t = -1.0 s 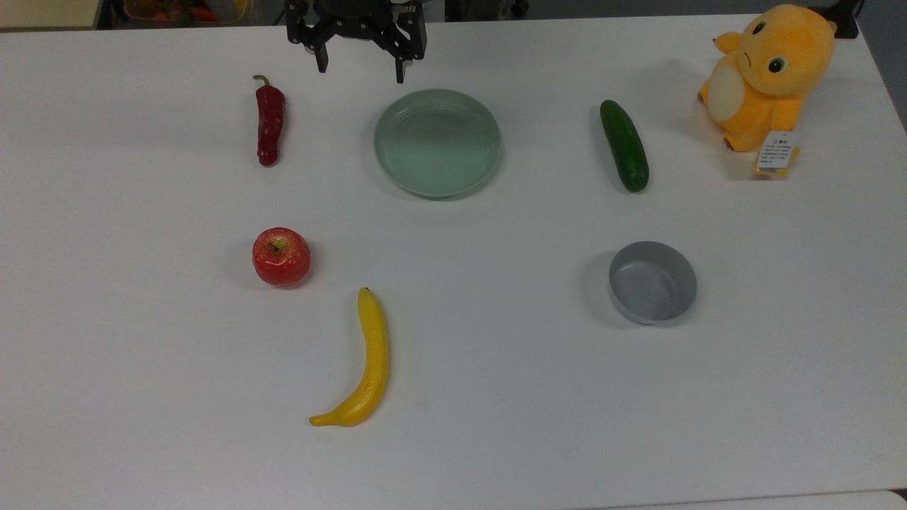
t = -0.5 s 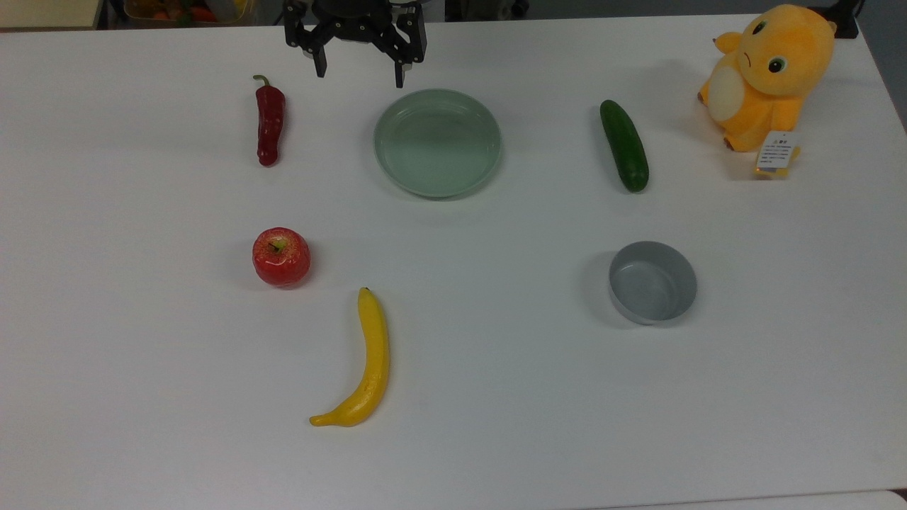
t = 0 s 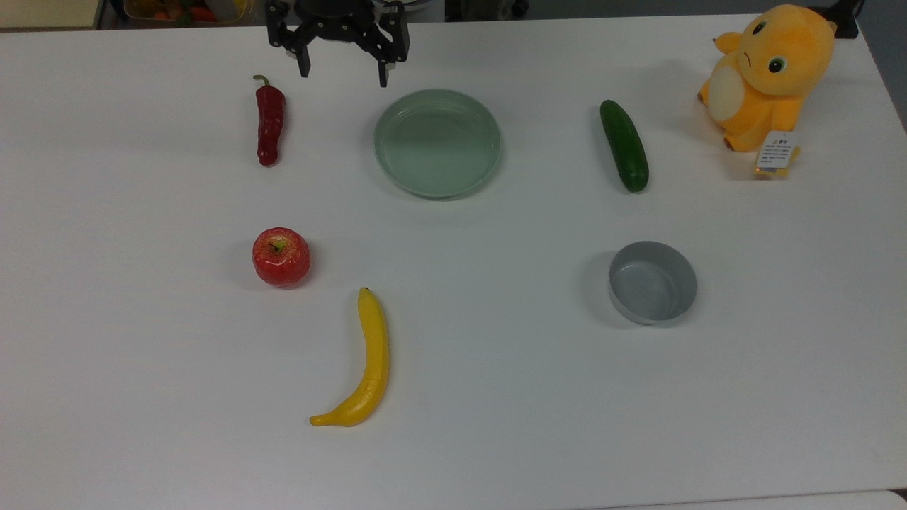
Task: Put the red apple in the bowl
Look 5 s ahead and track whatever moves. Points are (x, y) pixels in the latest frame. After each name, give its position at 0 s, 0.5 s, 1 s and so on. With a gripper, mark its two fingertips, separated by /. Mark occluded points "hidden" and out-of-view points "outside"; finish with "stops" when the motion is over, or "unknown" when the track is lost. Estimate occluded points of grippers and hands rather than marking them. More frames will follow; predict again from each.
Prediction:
red apple: (282, 258) (282, 258) (282, 258) (282, 258) (281, 258) (276, 258) (277, 259) (264, 251) (329, 239) (467, 232) (588, 225)
gripper: (310, 73)/(381, 82) (265, 98)/(334, 111) (239, 167)/(303, 184) (242, 221)/(303, 238) (243, 235)/(304, 252) (255, 244)/(302, 256) (257, 246)/(302, 257) (243, 240)/(291, 252) (292, 228)/(344, 237) (452, 220)/(507, 222) (582, 211)/(635, 211)

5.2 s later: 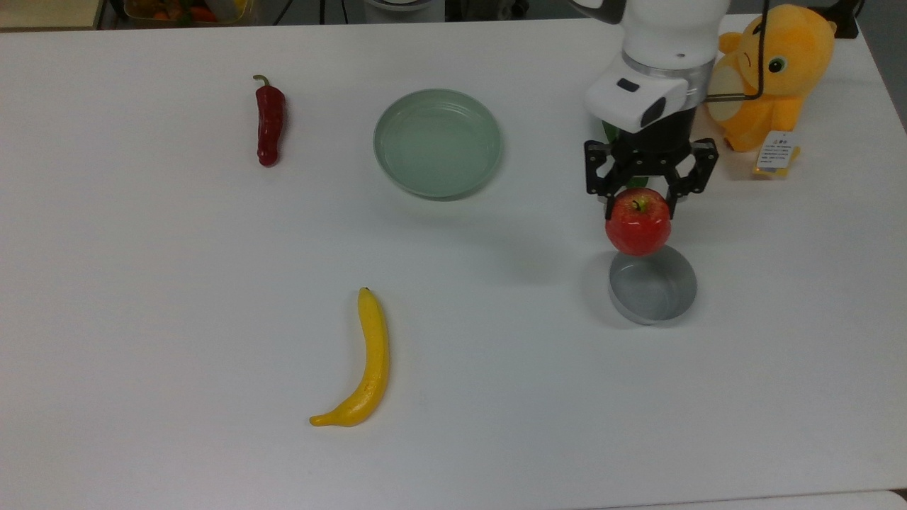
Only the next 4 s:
red apple: (638, 222) (660, 255) (663, 265) (656, 272) (646, 275) stops
gripper: (611, 214)/(664, 215) (631, 248)/(684, 247) (638, 264)/(687, 262) (636, 259)/(702, 255) (623, 265)/(691, 263) (574, 248)/(646, 252) (475, 175)/(545, 181) (413, 121)/(483, 133) (352, 63)/(426, 79)

